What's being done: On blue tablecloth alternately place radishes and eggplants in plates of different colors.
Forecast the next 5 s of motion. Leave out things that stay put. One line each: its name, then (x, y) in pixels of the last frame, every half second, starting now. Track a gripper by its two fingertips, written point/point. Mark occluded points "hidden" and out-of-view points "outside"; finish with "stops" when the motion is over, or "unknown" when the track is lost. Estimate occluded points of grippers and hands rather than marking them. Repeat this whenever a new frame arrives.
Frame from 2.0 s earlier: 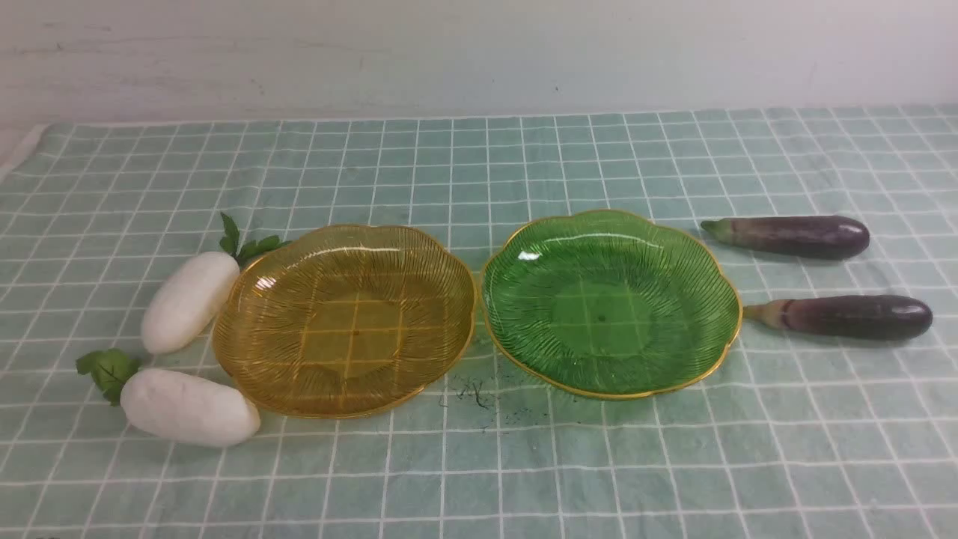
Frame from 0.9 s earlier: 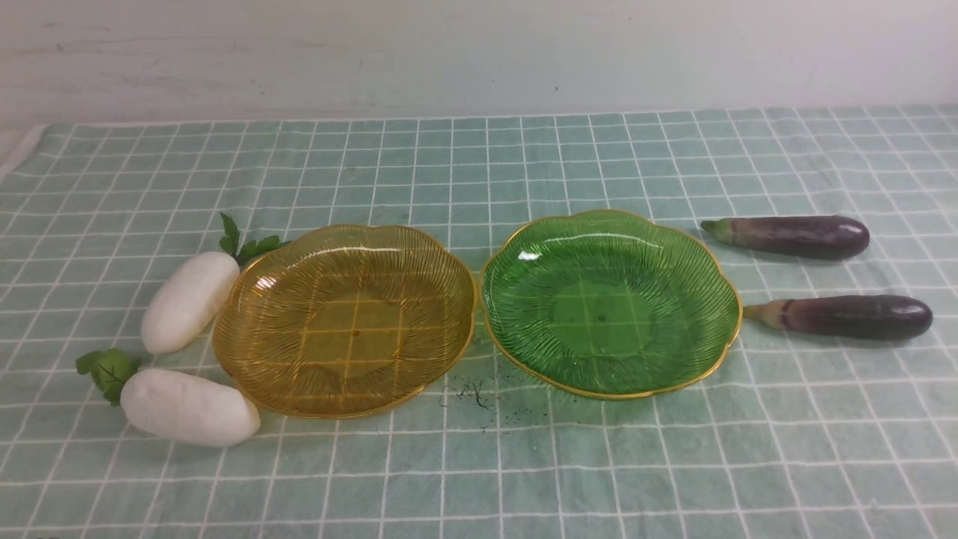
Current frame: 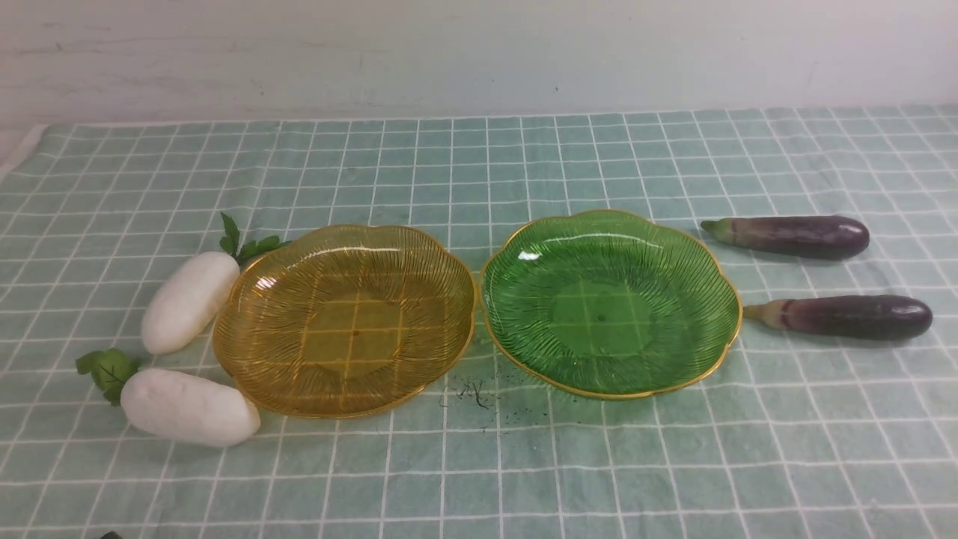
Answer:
dark purple eggplant with brownish stem: (843, 316) (843, 316) (843, 316) (843, 316) (843, 316) (843, 316) (868, 307) (726, 226) (649, 286) (603, 313) (610, 311)
robot's left gripper: outside (105, 493)/(105, 493) (228, 535)/(228, 535) (247, 512)/(250, 512) (234, 510)/(262, 505) (230, 509)/(266, 502) (230, 512)/(266, 505) (230, 512)/(266, 505) (229, 506)/(265, 498) stops
robot's right gripper: outside outside outside (912, 316)/(941, 315) (862, 309)/(916, 280) (841, 337)/(863, 286) (863, 331)/(879, 296) (698, 241)/(732, 230) (619, 269)/(666, 258) (723, 210)/(770, 174) (799, 227)/(800, 227)

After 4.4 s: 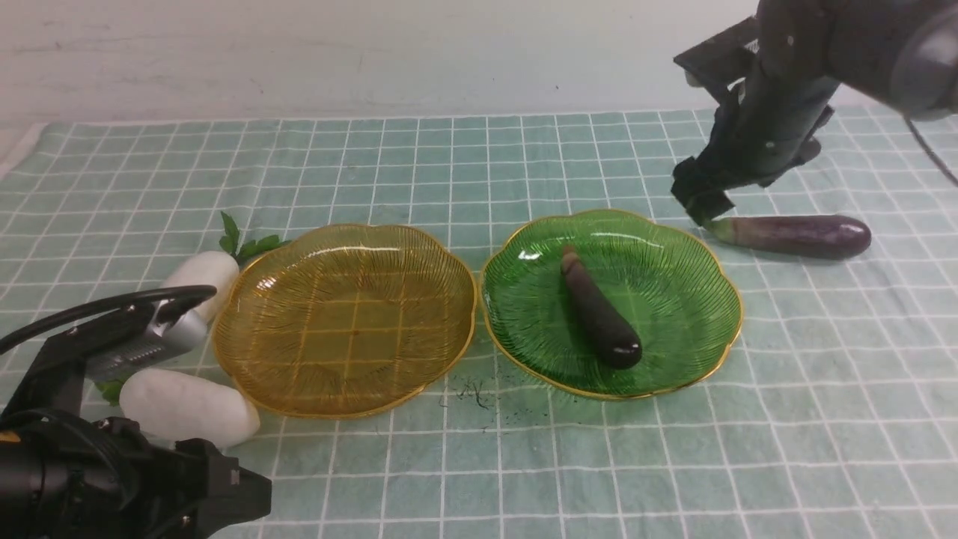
dark purple eggplant with brownish stem: (602, 313) (609, 312) (615, 310) (629, 307) (630, 307) (623, 308) (621, 308) (602, 310) (617, 307) stops
purple eggplant with green stem: (790, 235) (790, 235) (790, 235) (790, 235) (793, 235) (823, 196) (713, 229) (668, 270) (676, 282) stops
robot's left gripper: (228, 504)/(264, 497) (228, 504)/(264, 497) (227, 500)/(263, 493) (224, 485)/(260, 478) (223, 483)/(259, 475) (222, 479)/(258, 471) (221, 478)/(257, 470) (221, 478)/(257, 470) (137, 458)/(194, 435) (158, 432)/(202, 377) (168, 434)/(207, 392)
robot's right gripper: (692, 220)/(749, 186) (785, 216)/(786, 216) (818, 238)/(824, 233) (779, 233)/(827, 196) (787, 256)/(825, 221) (820, 219)/(864, 193) (675, 207)/(720, 208) (634, 272)/(699, 262) (746, 280)/(806, 275) (842, 380)/(890, 369) (842, 380)/(890, 369)

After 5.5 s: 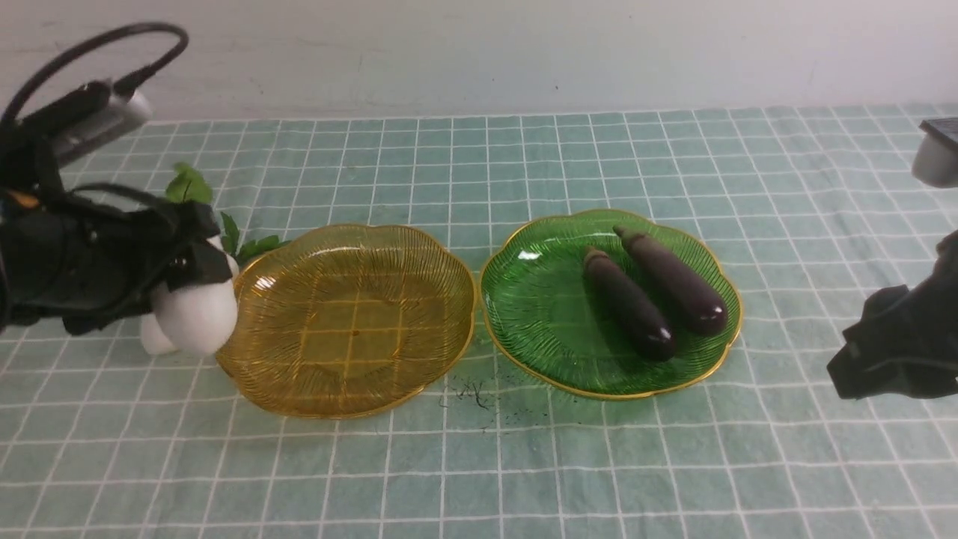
white radish with green leaves: (193, 280) (386, 296) (364, 329) (383, 334) stops
white radish with green leaves: (196, 295) (196, 295) (196, 295) (196, 295) (197, 285) (217, 275) (301, 281) (322, 329) (323, 334) stops
robot's left gripper: (254, 268)/(306, 254) (373, 307)/(425, 306) (266, 241)/(300, 245) (138, 278)/(156, 277) (159, 304)/(204, 299) (183, 224)/(229, 216) (281, 334)/(328, 334) (273, 335)/(331, 335) (278, 335)/(326, 335) (295, 279)/(300, 279) (277, 203)/(277, 203)
robot's right gripper: (841, 380)/(888, 369) (840, 380)/(887, 369) (840, 380)/(887, 369) (840, 381)/(887, 369) (839, 381)/(886, 369) (837, 377)/(884, 366) (873, 370)/(882, 367) outside outside outside outside

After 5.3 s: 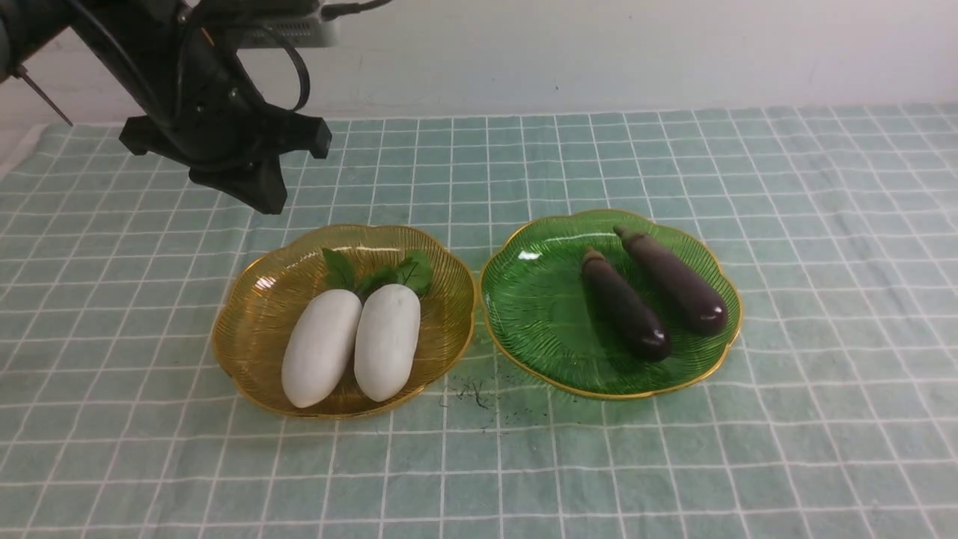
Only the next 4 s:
robot's left gripper: (267, 180)/(267, 180) (177, 59)/(177, 59) outside outside (8, 446)/(8, 446) (8, 445)/(8, 445) (48, 499)/(48, 499) outside outside

